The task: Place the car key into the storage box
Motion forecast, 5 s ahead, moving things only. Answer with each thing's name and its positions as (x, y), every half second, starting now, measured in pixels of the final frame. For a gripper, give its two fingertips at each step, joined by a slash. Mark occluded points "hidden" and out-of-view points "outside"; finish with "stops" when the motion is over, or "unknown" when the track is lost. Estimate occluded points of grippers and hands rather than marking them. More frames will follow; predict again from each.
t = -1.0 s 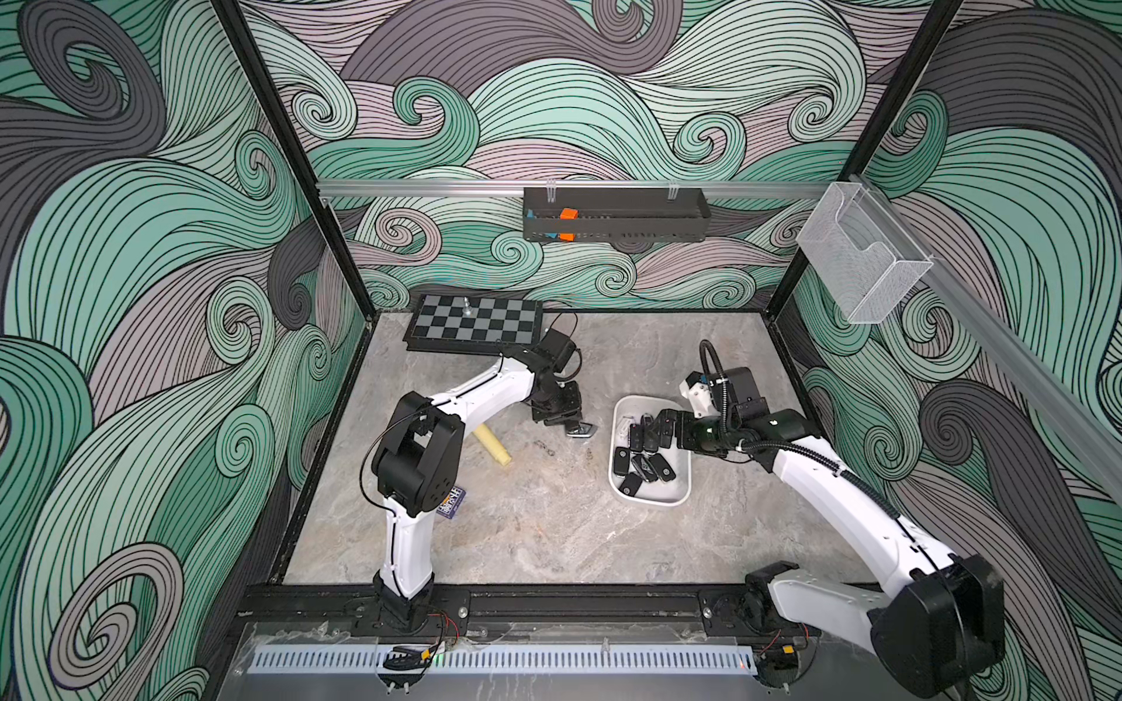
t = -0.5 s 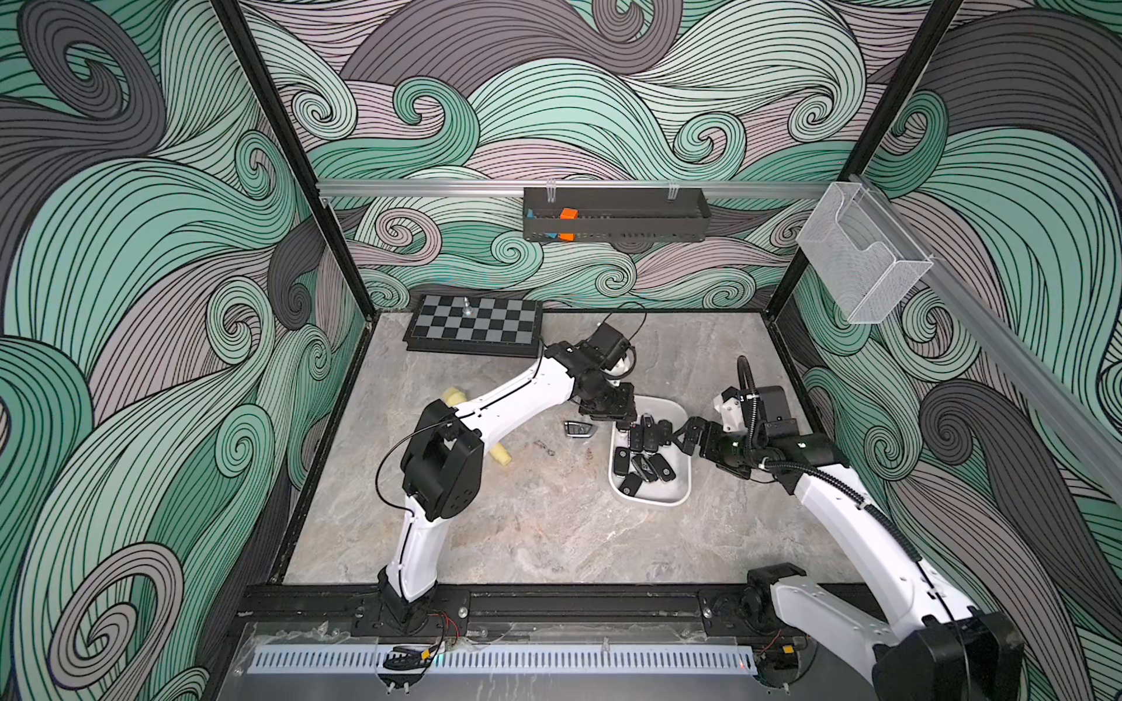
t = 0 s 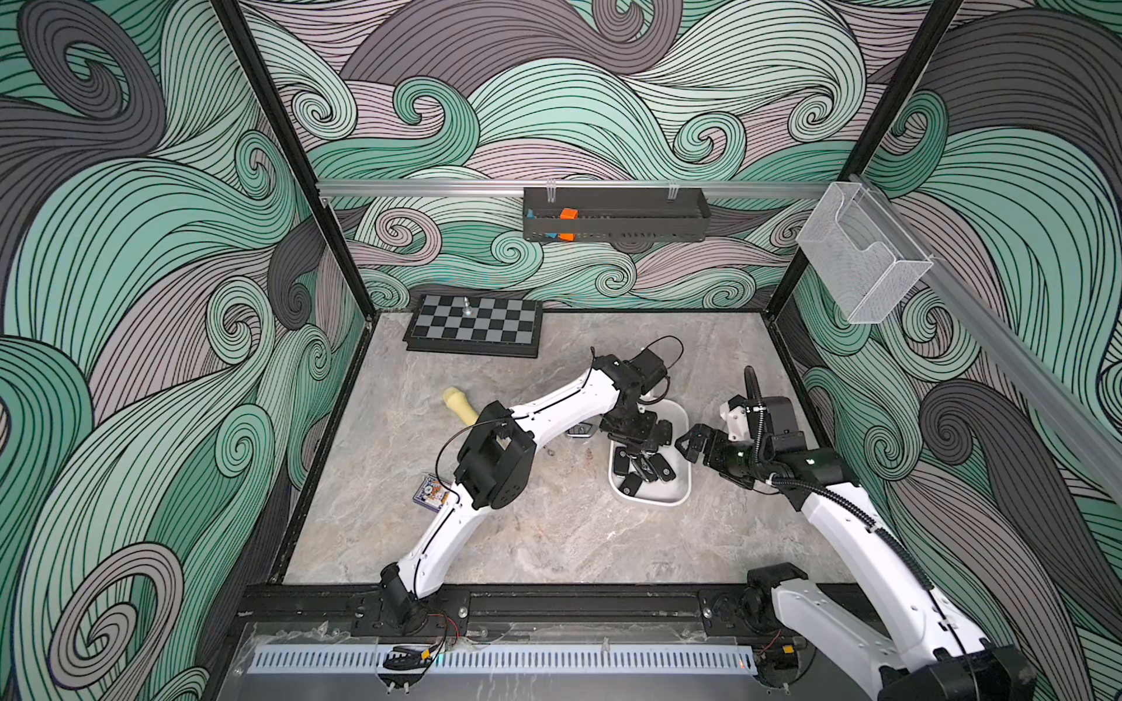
robot's left gripper: (630, 442)/(644, 446) (627, 447)/(641, 451) (625, 446)/(647, 453) (606, 421)/(630, 424) (524, 420)/(550, 412) (476, 444)/(510, 421) (463, 439)/(495, 413) (463, 442)/(494, 416) (461, 441)/(493, 416) (466, 439)/(496, 412) (470, 435)/(498, 407)
robot's right gripper: (676, 444)/(713, 463) (676, 446)/(713, 465) (675, 447)/(712, 466) (677, 409)/(716, 425) (614, 401)/(654, 407) (552, 415)/(591, 413) (539, 431)/(576, 428) (540, 448)/(578, 443) (547, 438)/(585, 433) (549, 427)/(583, 422) (556, 422)/(575, 417)

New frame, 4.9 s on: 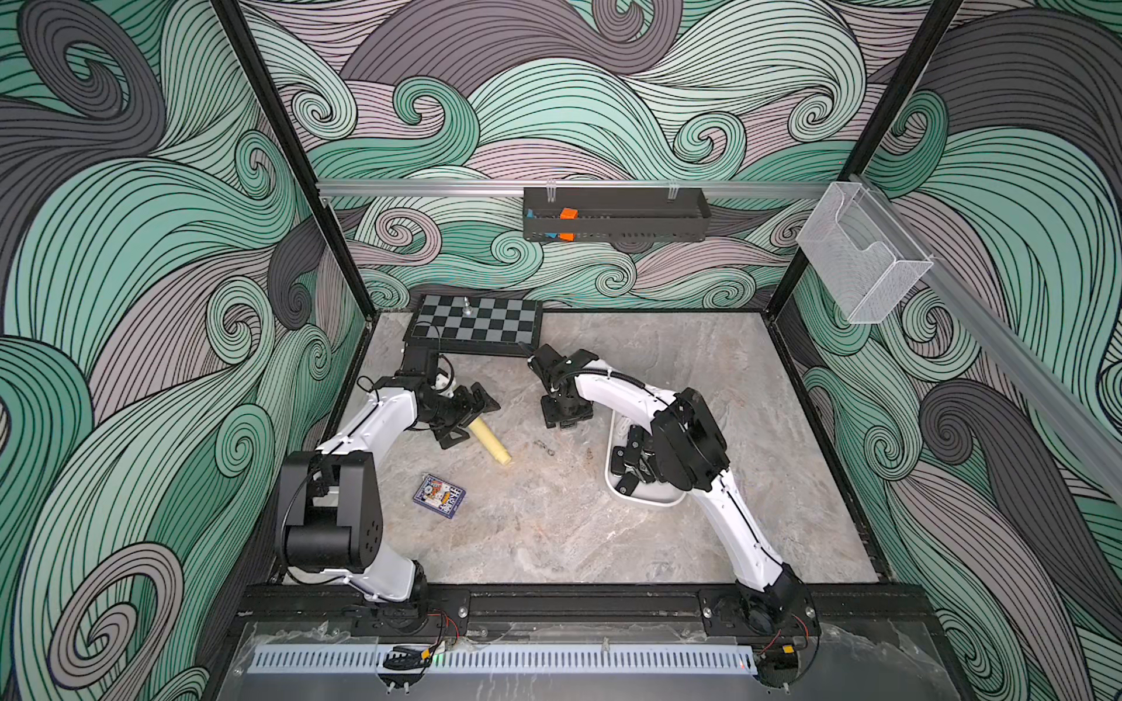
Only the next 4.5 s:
robot's left gripper: (470, 435)/(498, 407) (470, 434)/(498, 407) (476, 434)/(504, 408) (493, 433)/(523, 410) (500, 432)/(532, 412) (494, 432)/(527, 412) (469, 428)/(507, 412) (411, 417)/(457, 417) (406, 411)/(448, 406) (403, 411)/(445, 404)
robot's right gripper: (554, 422)/(577, 417) (558, 421)/(573, 417) (558, 410)/(574, 407) (606, 416)/(623, 413) (636, 451)/(654, 450) (640, 469)/(658, 469) (638, 427)/(679, 427) (682, 411)/(725, 410) (683, 405)/(724, 403) (686, 398)/(728, 397)

